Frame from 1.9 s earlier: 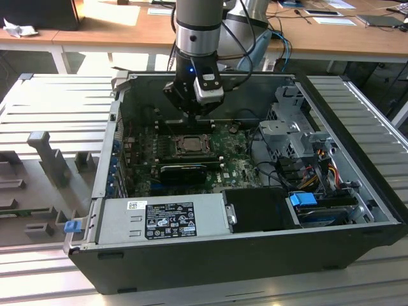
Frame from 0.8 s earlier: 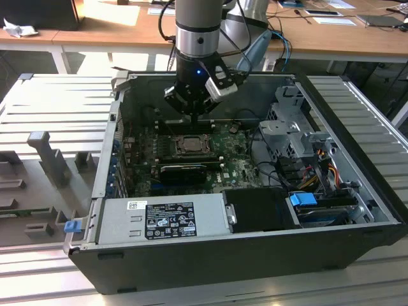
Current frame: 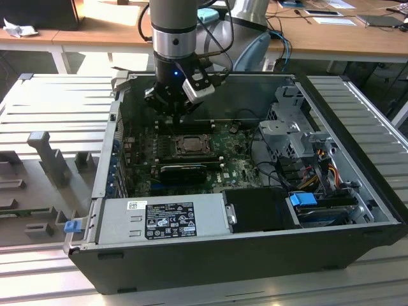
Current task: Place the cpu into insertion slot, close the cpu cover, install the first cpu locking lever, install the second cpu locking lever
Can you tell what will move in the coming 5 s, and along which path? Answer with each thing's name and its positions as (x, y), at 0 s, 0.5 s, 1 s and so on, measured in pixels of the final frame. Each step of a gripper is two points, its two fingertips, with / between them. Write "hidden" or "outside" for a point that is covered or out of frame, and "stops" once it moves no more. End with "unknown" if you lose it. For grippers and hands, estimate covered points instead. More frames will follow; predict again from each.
first metal cpu locking lever: (168, 126) (168, 126) (168, 126) (168, 126) (168, 126) (168, 126) (168, 126) (169, 125) (172, 124) (175, 123) (179, 125)
gripper: (177, 128)/(177, 128) (169, 128)/(169, 128) (164, 127)/(164, 127) (159, 127)/(159, 127) (157, 126)/(157, 126) (157, 123)/(157, 123) (158, 123)/(158, 123) (163, 123)/(163, 123) (166, 123)/(165, 123) (172, 123)/(172, 123) (178, 123)/(178, 123)

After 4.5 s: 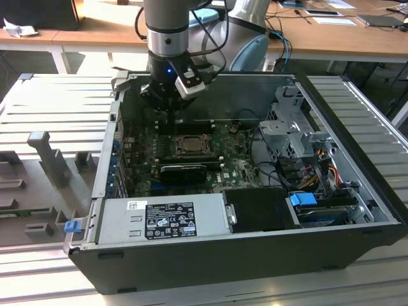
first metal cpu locking lever: (175, 123) (179, 125) (183, 127) (186, 128) stops
gripper: (172, 123)/(172, 123) (178, 123)/(178, 123) (181, 123)/(180, 123) (181, 122)/(181, 122) (181, 122)/(181, 122) (181, 123)/(181, 123) (182, 125)/(182, 125) (184, 125)/(183, 125) (186, 126)/(186, 126) (189, 126)/(189, 126) (191, 126)/(190, 126)

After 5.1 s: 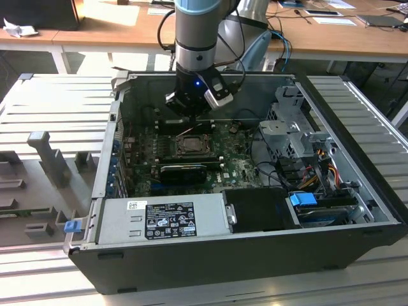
gripper: (191, 126)/(191, 126) (194, 128)/(193, 128) (196, 129)/(196, 129) (197, 130)/(197, 130) (197, 132)/(197, 132) (197, 134)/(197, 134) (197, 135)/(197, 135) (197, 134)/(197, 134) stops

